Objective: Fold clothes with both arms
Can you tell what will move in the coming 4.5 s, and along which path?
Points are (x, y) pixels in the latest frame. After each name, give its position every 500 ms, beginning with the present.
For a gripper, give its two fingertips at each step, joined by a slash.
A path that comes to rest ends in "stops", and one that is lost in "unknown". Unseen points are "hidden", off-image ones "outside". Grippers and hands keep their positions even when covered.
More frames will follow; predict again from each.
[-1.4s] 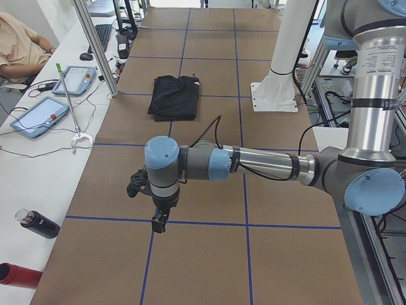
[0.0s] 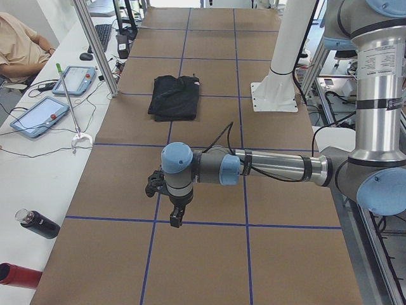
robot's left gripper: (180, 224)/(188, 202) (178, 224)/(187, 203) (179, 226)/(188, 204) (181, 229)/(189, 207) (182, 232)/(190, 209) (183, 233)/(190, 211) (182, 232)/(189, 210) (180, 230)/(188, 208) stops

